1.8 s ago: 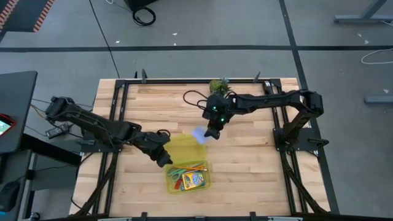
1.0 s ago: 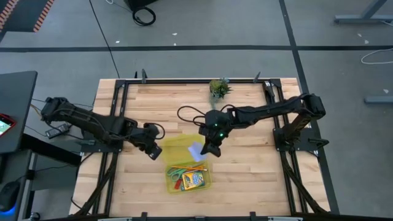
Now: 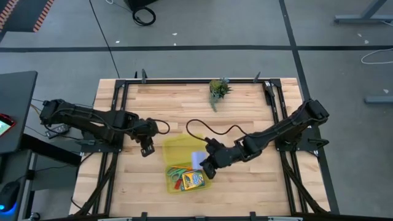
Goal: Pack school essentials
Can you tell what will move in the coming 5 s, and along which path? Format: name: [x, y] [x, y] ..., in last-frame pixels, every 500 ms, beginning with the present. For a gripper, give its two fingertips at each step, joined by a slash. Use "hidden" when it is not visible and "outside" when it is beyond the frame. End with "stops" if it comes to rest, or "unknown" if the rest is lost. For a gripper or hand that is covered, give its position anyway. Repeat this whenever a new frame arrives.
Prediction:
lavender sticky note pad: [199, 160] [199, 163] [200, 174] [198, 173] [196, 173] [197, 174] [197, 173] [195, 171] [193, 175] [195, 176] [199, 176]
robot's right gripper: [201, 165]/[201, 165] [202, 168]/[202, 168] [202, 178]/[202, 178] [202, 177]/[202, 177] [200, 178]/[200, 178] [200, 177]/[200, 177] [199, 179]/[199, 179] [196, 180]/[196, 179] [196, 180]/[196, 179] [198, 182]/[200, 178] [203, 184]/[206, 179]

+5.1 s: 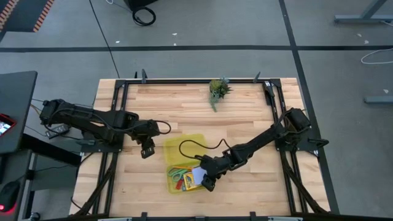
robot's left gripper: [154, 145]/[154, 146] [155, 145]/[155, 146] [155, 145]/[155, 146] [155, 145]/[155, 146] [154, 147]/[154, 149] [152, 139]/[152, 140] [148, 118]/[148, 119] [138, 107]/[138, 108] [123, 101]/[123, 101] [111, 96]/[111, 96] [102, 94]/[102, 94]
robot's right gripper: [202, 184]/[204, 179] [204, 181]/[208, 179] [210, 182]/[214, 180] [201, 175]/[205, 171] [195, 171]/[198, 168] [194, 145]/[196, 141] [210, 118]/[211, 117] [227, 103]/[228, 102] [246, 89]/[247, 88] [263, 84]/[263, 83] [278, 78]/[278, 77]

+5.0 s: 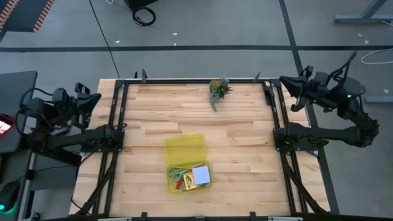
robot's left gripper: [102, 94]/[102, 94] [124, 100]/[124, 100] [137, 108]/[137, 108] [144, 115]/[144, 115] [148, 118]/[148, 118] [153, 121]/[153, 121] stops
robot's right gripper: [278, 78]/[278, 77] [276, 81]/[276, 81] [263, 86]/[263, 86] [256, 90]/[256, 90] [246, 98]/[246, 98] [244, 102]/[244, 102] [245, 108]/[245, 108] [249, 108]/[249, 108] [248, 110]/[248, 110] [247, 114]/[247, 114] [245, 115]/[245, 115]

